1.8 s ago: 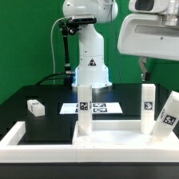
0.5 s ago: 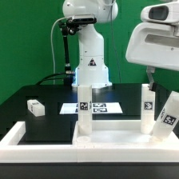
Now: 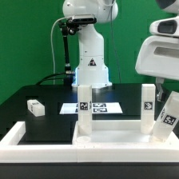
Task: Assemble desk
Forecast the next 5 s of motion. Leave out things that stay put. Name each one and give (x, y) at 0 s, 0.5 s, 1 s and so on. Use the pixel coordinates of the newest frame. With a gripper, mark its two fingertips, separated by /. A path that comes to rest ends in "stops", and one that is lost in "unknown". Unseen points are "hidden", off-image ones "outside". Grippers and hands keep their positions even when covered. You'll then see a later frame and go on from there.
white tagged desk leg: (168, 117) (168, 117) (167, 117) (164, 116) (161, 114) (161, 112) (163, 112) (162, 112) stops
robot gripper: (162, 101)/(177, 108) (157, 105)/(177, 111) (163, 107)/(177, 110) (159, 105)/(174, 109) (155, 103)/(169, 108) (157, 101)/(167, 106) (164, 100)/(171, 106) (158, 99)/(176, 105) (152, 96)/(177, 100) (150, 90)/(177, 92) (143, 88)/(177, 88)

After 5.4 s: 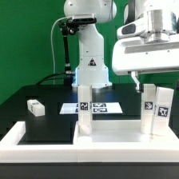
robot gripper: (141, 92)/(177, 89) (128, 88)/(166, 83) (130, 88)/(168, 83) (141, 91)/(177, 87) (142, 94)/(177, 91) (146, 101)/(177, 98) (151, 101)/(174, 99) (151, 101)/(166, 102) (150, 101)/(161, 105) (153, 101)/(166, 106) (148, 100)/(176, 105)

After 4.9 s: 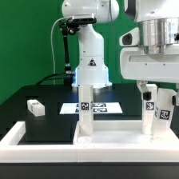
white tagged desk leg: (163, 114) (163, 114) (162, 114) (160, 114) (160, 114) (161, 114) (161, 114) (160, 115) (158, 115) (161, 116) (160, 116)
robot gripper: (147, 100)/(175, 105) (150, 101)/(177, 104) (151, 102)/(175, 104) (151, 102)/(170, 105) (154, 103)/(172, 107) (152, 104)/(174, 108) (143, 107)/(176, 107) (147, 106)/(173, 105) (145, 107)/(159, 109) (152, 106)/(158, 110) (148, 104)/(176, 109)

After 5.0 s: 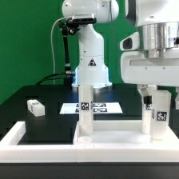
white tagged desk leg: (160, 116) (160, 116) (160, 116) (158, 116) (160, 116) (160, 116) (160, 116) (159, 116) (158, 117) stops
robot gripper: (148, 104)/(176, 109) (140, 105)/(177, 106) (145, 105)/(173, 106) (149, 105)/(164, 107) (152, 104)/(162, 108) (147, 105)/(171, 108) (142, 106)/(177, 107) (145, 106)/(174, 106) (148, 106)/(164, 107) (147, 106)/(157, 109) (147, 106)/(166, 109)

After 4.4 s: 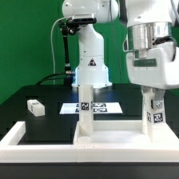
white tagged desk leg: (156, 117) (157, 117) (158, 117) (158, 118) (159, 118) (159, 118) (159, 118) (158, 118) (158, 118) (159, 118) (161, 118)
robot gripper: (147, 106)/(156, 109) (147, 106)/(164, 109) (147, 106)/(172, 109) (147, 107)/(177, 110) (148, 108)/(167, 109) (148, 107)/(160, 110) (153, 105)/(155, 111) (154, 106)/(154, 113) (153, 106)/(168, 114) (148, 107)/(177, 112) (152, 107)/(177, 109)

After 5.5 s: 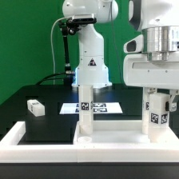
white tagged desk leg: (159, 118) (159, 118) (152, 118) stops
white desk top with attached legs: (121, 134) (121, 134) (117, 133) stops
robot gripper: (152, 108)/(168, 111) (161, 108)/(164, 113) (163, 107)/(156, 113) (147, 88)/(144, 92) (140, 83)/(138, 85) (117, 76)/(121, 75) (98, 72)/(110, 68) (91, 72)/(110, 67) (88, 72)/(111, 67) (88, 72)/(111, 67) (60, 74)/(84, 68)

